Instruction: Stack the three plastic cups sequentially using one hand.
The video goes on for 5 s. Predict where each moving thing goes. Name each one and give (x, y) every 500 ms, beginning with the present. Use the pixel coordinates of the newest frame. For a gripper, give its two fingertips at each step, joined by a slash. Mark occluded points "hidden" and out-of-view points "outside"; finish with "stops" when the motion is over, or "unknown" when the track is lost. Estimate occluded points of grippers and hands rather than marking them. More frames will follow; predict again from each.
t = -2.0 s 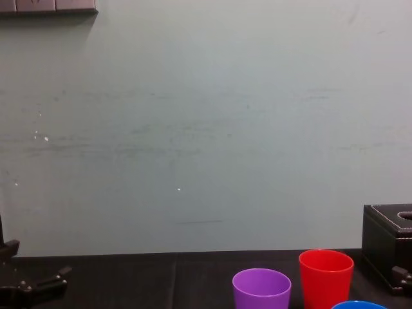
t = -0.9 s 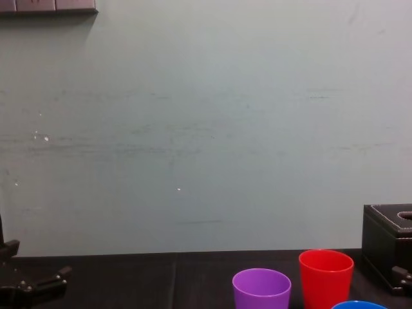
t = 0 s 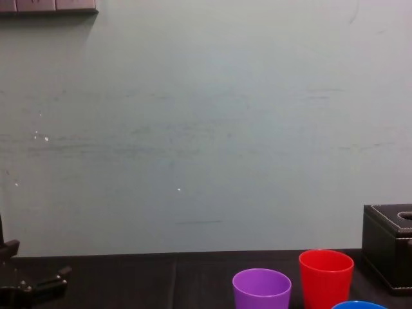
blue plastic cup: (359, 308) (359, 308) (359, 308) (359, 308) (359, 308) (356, 307) (356, 307) (358, 307) (359, 308) (360, 304) (357, 276)
right gripper: (410, 245)/(411, 227) outside outside outside outside (325, 308)/(385, 308) (326, 308)/(382, 308) (327, 308)/(378, 308) (328, 308)/(375, 307) (327, 301)/(374, 291) (322, 261)/(372, 241)

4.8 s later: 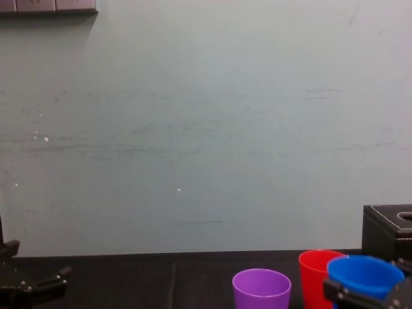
blue plastic cup: (362, 299) (350, 241) (341, 226) (333, 216) (329, 227) (325, 237) (324, 246) (325, 256) (326, 266) (326, 276) (326, 276)
right gripper: (327, 289)/(378, 266) (313, 220)/(364, 203) (308, 206)/(355, 192) (303, 198)/(348, 186) (299, 209)/(344, 197) (296, 220)/(340, 207) (296, 231)/(339, 218) (297, 242)/(340, 228) (297, 248)/(340, 234) (294, 250)/(339, 233) (302, 233)/(348, 214)

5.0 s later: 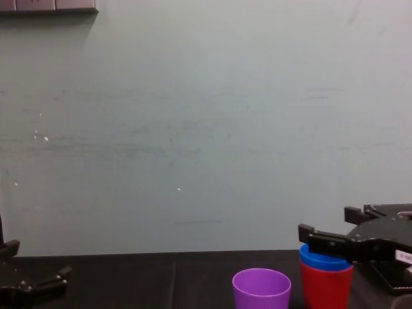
purple plastic cup: (261, 301) (261, 301) (261, 301) (261, 301) (261, 301) (261, 301) (261, 301) (262, 301) (263, 295) (264, 267) (288, 215)
right gripper: (302, 233)/(348, 214) (317, 286)/(367, 254) (286, 308)/(341, 299) (262, 308)/(314, 292) (240, 308)/(290, 286) (227, 307)/(278, 282) (228, 300)/(278, 277) (229, 299)/(278, 277) (231, 290)/(277, 271) (231, 252)/(280, 234) (256, 195)/(305, 182)

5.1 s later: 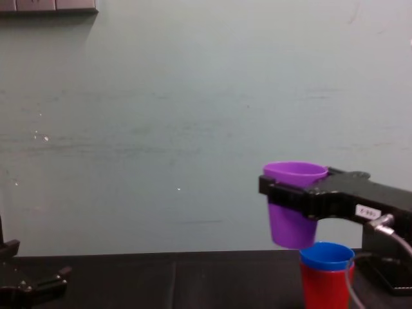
purple plastic cup: (294, 204) (326, 205) (335, 215) (329, 220) (325, 221) (325, 229) (325, 238) (325, 245) (325, 248) (325, 250) (325, 257)
right gripper: (263, 184)/(311, 172) (295, 187)/(342, 174) (306, 197)/(351, 186) (299, 202)/(344, 191) (296, 203)/(340, 191) (297, 212)/(340, 200) (297, 222)/(340, 210) (297, 230)/(340, 218) (296, 234)/(339, 220) (294, 237)/(339, 222) (300, 237)/(345, 221)

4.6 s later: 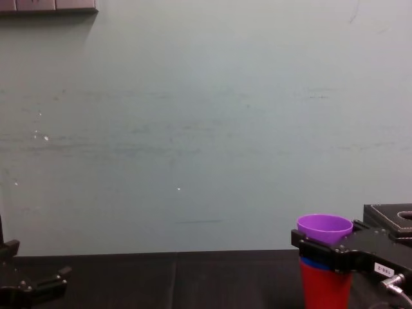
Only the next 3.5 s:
purple plastic cup: (324, 250) (326, 258) (327, 267) stops
right gripper: (294, 238)/(339, 223) (301, 237)/(347, 220) (308, 237)/(355, 218) (339, 294)/(388, 268) (338, 308)/(387, 295) stops

